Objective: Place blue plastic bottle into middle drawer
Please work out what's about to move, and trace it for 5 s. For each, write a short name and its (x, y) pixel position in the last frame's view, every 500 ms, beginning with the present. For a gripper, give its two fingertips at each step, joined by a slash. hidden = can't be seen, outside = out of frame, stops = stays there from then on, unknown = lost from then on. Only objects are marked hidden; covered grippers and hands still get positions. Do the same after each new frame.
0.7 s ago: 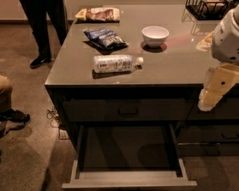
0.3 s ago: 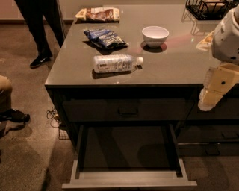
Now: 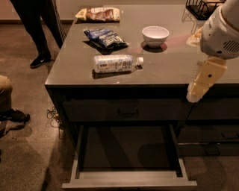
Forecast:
clear plastic bottle with white cap: (117, 63) (117, 63) (117, 63) (117, 63) (117, 63) (117, 63) (117, 63) (118, 61) (120, 62) (120, 68) (120, 78)
robot gripper: (192, 100)/(189, 43) (165, 83)/(163, 33) (147, 75)/(145, 31) (135, 74)/(133, 34) (128, 74)/(125, 37) (121, 75)/(117, 42) (114, 74)/(112, 49) (112, 69)/(111, 51) (114, 72)/(112, 52) (115, 78)/(113, 57) (115, 88)/(113, 66)

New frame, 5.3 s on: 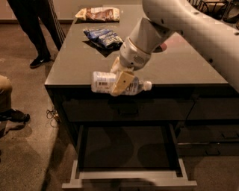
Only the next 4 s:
clear plastic bottle with white cap: (120, 84) (121, 108) (119, 134) (120, 137) (125, 143) (128, 147) (128, 148) (126, 149) (124, 150)
robot gripper: (114, 94)/(113, 72) (114, 118)/(115, 95) (112, 143)/(114, 122) (113, 145)/(116, 125) (117, 150)/(122, 134) (120, 153)/(125, 138) (120, 154)/(126, 141) (118, 154)/(124, 142) (117, 154)/(123, 143)

